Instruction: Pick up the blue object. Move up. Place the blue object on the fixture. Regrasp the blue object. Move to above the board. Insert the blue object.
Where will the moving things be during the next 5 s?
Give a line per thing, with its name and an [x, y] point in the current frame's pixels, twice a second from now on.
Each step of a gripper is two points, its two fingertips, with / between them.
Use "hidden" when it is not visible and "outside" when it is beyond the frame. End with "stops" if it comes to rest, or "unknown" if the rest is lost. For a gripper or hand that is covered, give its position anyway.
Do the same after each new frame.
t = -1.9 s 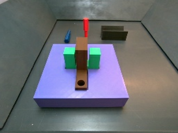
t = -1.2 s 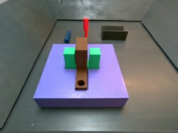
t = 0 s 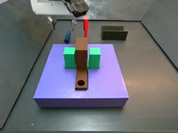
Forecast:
gripper: [73, 30]/[54, 29] [73, 35]/[55, 34] [74, 36]/[56, 35] [75, 37]/[57, 37] [75, 40]/[58, 40] [75, 40]/[58, 40] [75, 41]/[58, 41] [75, 42]/[58, 42] [70, 41]/[62, 41] stops

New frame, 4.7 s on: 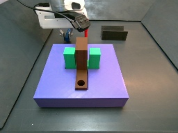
blue peg: [68, 36] [66, 37] [66, 29] [66, 22] [75, 6] [82, 3] [88, 2] [94, 6] [102, 12] [110, 19] [113, 23]
gripper: [71, 40]/[63, 40] [70, 42]/[62, 42] [69, 32]/[61, 32] [70, 26]/[61, 26] [79, 8]/[70, 8] [86, 1]/[76, 0] [92, 4]/[83, 2] [98, 5]/[89, 3] [107, 14]/[99, 13] [114, 20]/[105, 20] [119, 24]/[111, 24]

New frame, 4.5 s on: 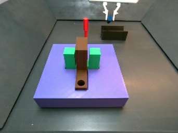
blue peg: [110, 19] [113, 23] [116, 26] [117, 28] stops
gripper: [114, 20]/[105, 20] [119, 24]/[111, 24] [122, 26]/[114, 27] [122, 29]/[114, 29] [127, 26]/[109, 27] [133, 14]/[113, 16] [139, 12]/[119, 14] [142, 9]/[122, 12] [141, 7]/[122, 9] [133, 9]/[114, 11] [129, 16]/[111, 19]

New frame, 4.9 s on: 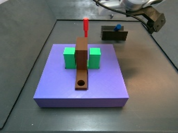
blue peg: [117, 28] [117, 28] [117, 28] [117, 28] [120, 29] [123, 27] [125, 16] [127, 5] hidden hidden hidden
gripper: [130, 14]/[111, 17] [128, 22]/[110, 24] [130, 27]/[112, 28] [130, 28]/[112, 29] [124, 29]/[117, 29] [126, 28]/[118, 28] [126, 29]/[118, 29] [130, 9]/[121, 9] outside outside outside

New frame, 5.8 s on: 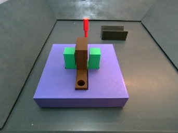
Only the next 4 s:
blue peg: hidden hidden [85, 29] [85, 48] [84, 62] [83, 64] [82, 66] [83, 68] [84, 70]
gripper: outside outside [95, 23]/[74, 21] [94, 46]/[75, 45] [93, 57]/[75, 57] [92, 59]/[74, 60] [91, 61]/[73, 62] [91, 63]/[75, 64] [92, 65]/[77, 67]

